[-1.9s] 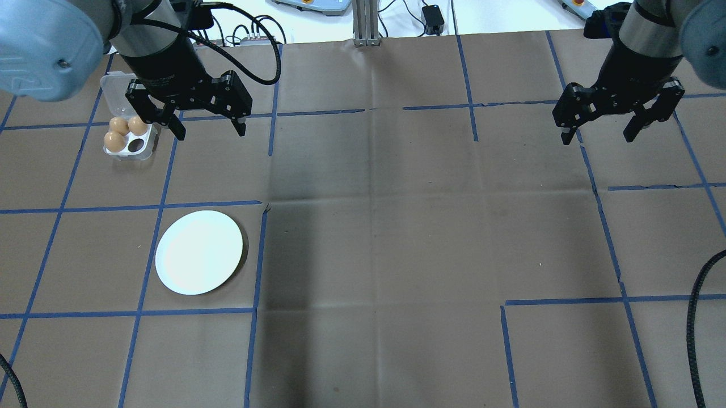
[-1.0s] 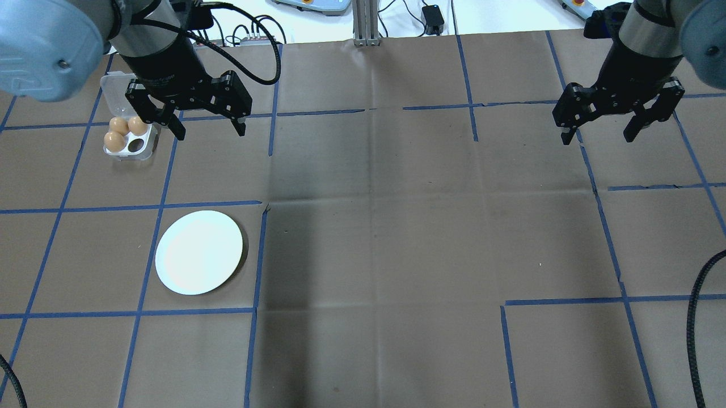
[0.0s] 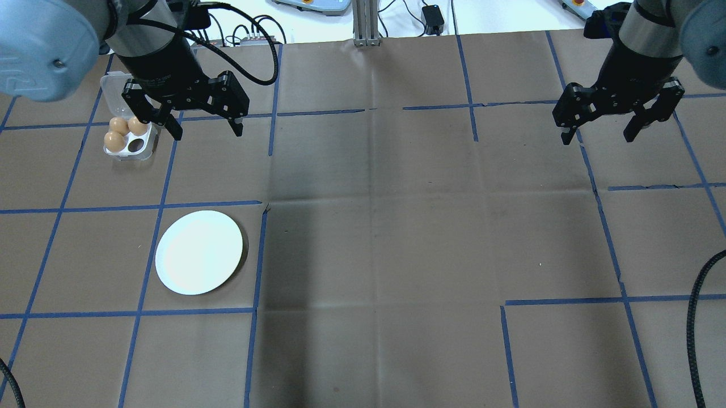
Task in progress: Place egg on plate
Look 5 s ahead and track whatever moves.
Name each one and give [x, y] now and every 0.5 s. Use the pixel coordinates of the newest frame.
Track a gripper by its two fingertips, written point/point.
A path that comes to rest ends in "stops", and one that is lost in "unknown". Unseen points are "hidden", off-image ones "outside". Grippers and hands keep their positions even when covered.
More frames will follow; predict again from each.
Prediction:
robot's left gripper: [182, 136]/[237, 133] [127, 129]/[180, 132] [52, 140]/[101, 139] [57, 147]/[98, 148] [82, 147]/[118, 150] [101, 145]/[131, 147] [97, 136]/[127, 140] [100, 137]/[127, 140] [104, 139]/[125, 141] [111, 141]/[118, 142] [114, 139]/[114, 139]

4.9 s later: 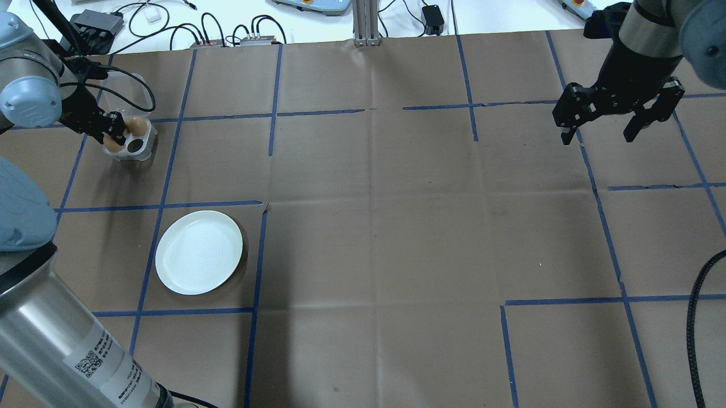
brown egg: [113, 142] [109, 134] [103, 132] [145, 168] [178, 213] [197, 228] [205, 222] stops
robot's left gripper: [114, 141]/[114, 141] [110, 131]/[110, 131] [107, 130]/[107, 130] [148, 167]/[149, 167] [177, 226]/[190, 221] [168, 234]/[205, 218] [146, 209]/[185, 197] [102, 161]/[141, 158] [85, 134]/[119, 143] [88, 123]/[108, 144] [96, 106]/[107, 132]

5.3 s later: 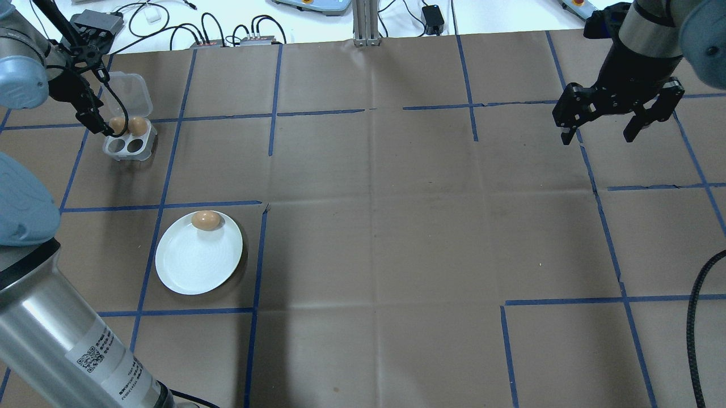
brown egg: [119, 126] [119, 126] [120, 126] [121, 125] [121, 124] [114, 121] [114, 139] [154, 201] [185, 234] [194, 237] [193, 237]
robot's left gripper: [103, 108]/[112, 133] [114, 108]/[121, 134] [118, 112]/[124, 134] [121, 119]/[124, 130] [121, 123]/[121, 123] [110, 113]/[110, 113] [115, 134]/[115, 134] [161, 201]/[161, 201] [167, 227]/[197, 235] [146, 210]/[180, 216] [114, 158]/[150, 163]

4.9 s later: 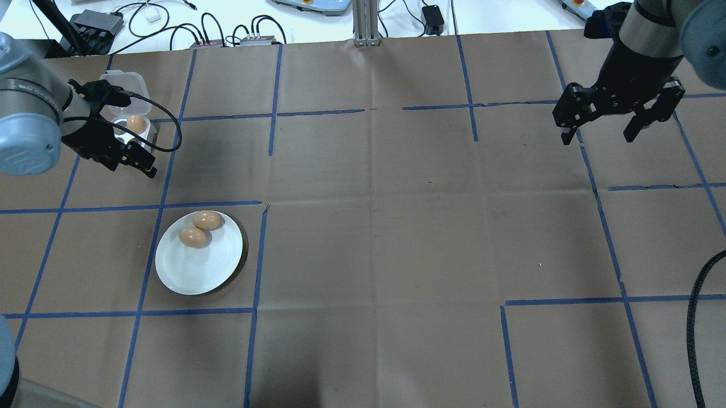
brown egg: [136, 124] [136, 124] [136, 124] [136, 124] [134, 124] [130, 121] [131, 130] [157, 179] [192, 236] [204, 243] [225, 239]
robot's left gripper: [118, 168]/[153, 175] [111, 134]/[148, 131] [116, 121]/[150, 116] [125, 128]/[150, 124] [133, 128]/[140, 127] [133, 126]/[134, 126] [128, 129]/[128, 129] [163, 188]/[163, 188] [194, 245]/[198, 243] [186, 255]/[219, 237] [175, 241]/[213, 221]

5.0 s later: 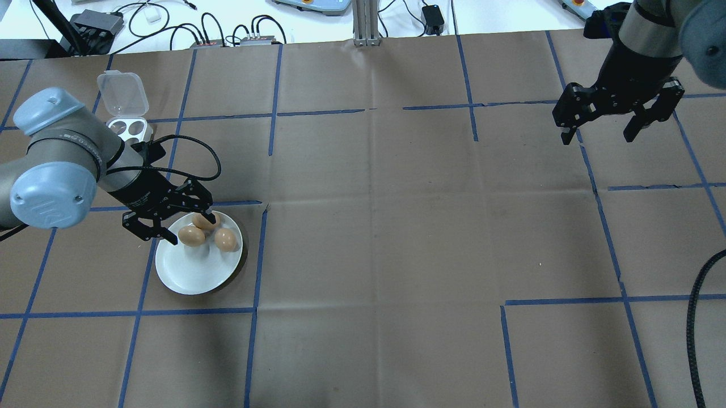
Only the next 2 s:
robot's left gripper: [174, 240]/[212, 220] [137, 192]/[181, 175] [126, 140]/[180, 131] [158, 121]/[215, 120] [159, 123]/[217, 124]

